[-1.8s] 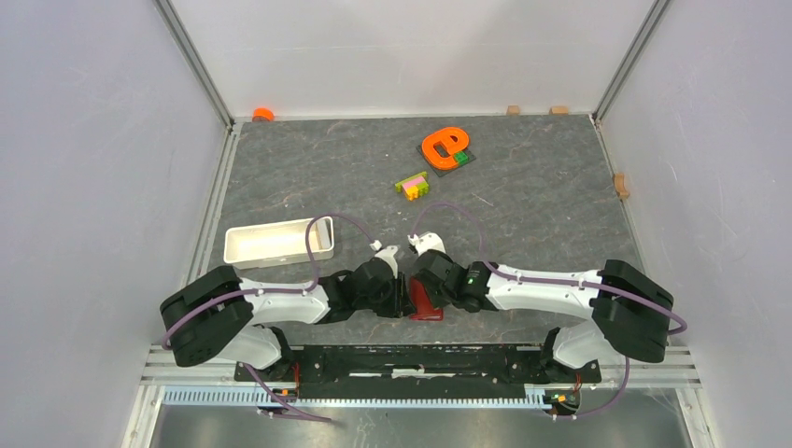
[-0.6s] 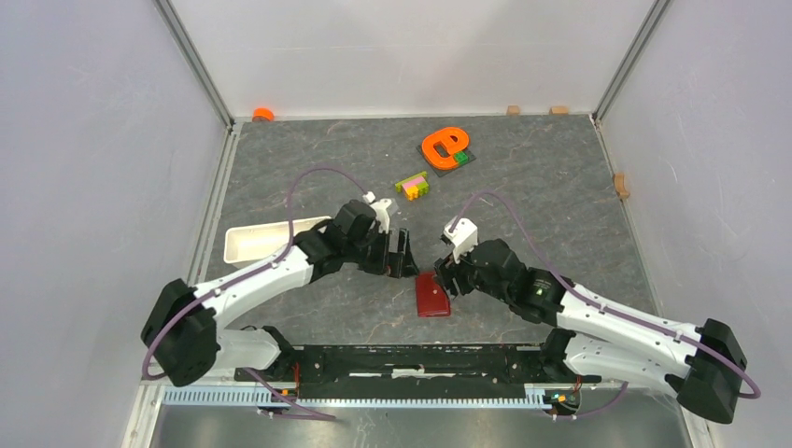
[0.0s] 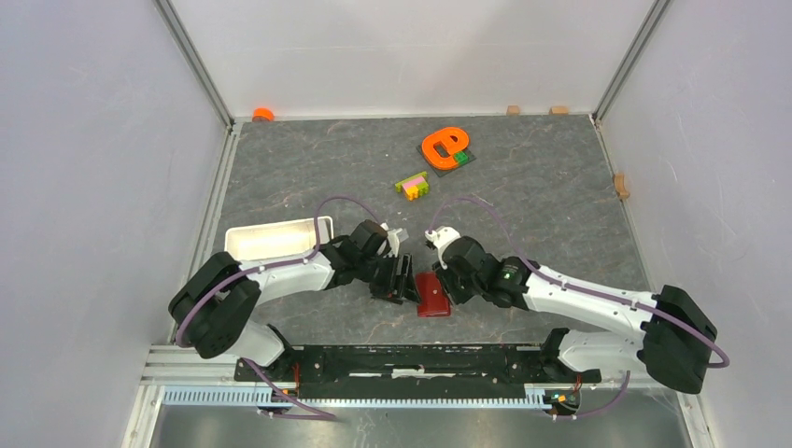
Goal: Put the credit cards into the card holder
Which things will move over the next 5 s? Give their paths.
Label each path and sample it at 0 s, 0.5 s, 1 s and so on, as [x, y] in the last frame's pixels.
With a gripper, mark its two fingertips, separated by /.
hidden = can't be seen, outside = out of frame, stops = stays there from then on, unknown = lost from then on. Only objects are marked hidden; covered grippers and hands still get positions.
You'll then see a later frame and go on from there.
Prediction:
robot's right gripper: [444, 291]/[450, 286] [445, 288]/[448, 286] [447, 288]/[447, 288] [441, 287]/[441, 287] [439, 289]/[439, 289] [442, 284]/[444, 283] [445, 285]/[447, 284] [444, 283]/[444, 283] [436, 285]/[436, 285] stops

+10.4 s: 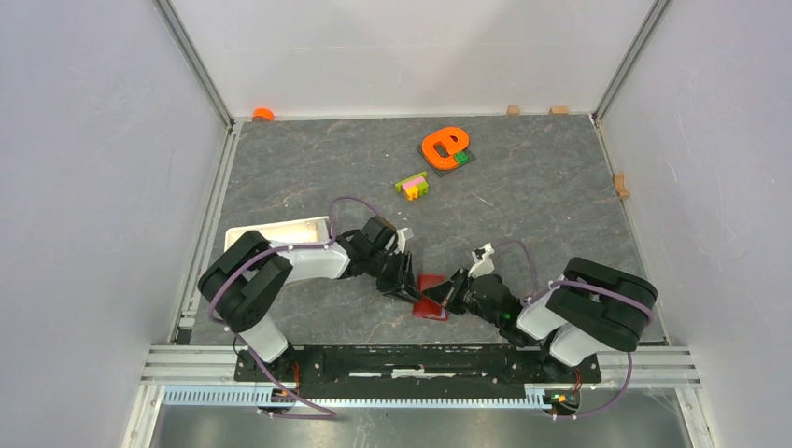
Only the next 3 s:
red card holder: [431, 297] [431, 297] [431, 297] [422, 295] [423, 269] stops
robot's left gripper: [414, 300]/[420, 299] [409, 280]/[415, 280] [406, 277]/[412, 277] [402, 271]/[408, 271] [393, 255]/[400, 255] [377, 246]/[400, 247] [317, 216]/[348, 212]
robot's right gripper: [427, 294]/[427, 294] [425, 293]/[425, 293] [422, 294]/[422, 294] [410, 293]/[410, 293] [411, 261]/[411, 261] [423, 256]/[434, 250] [499, 232]/[532, 231]

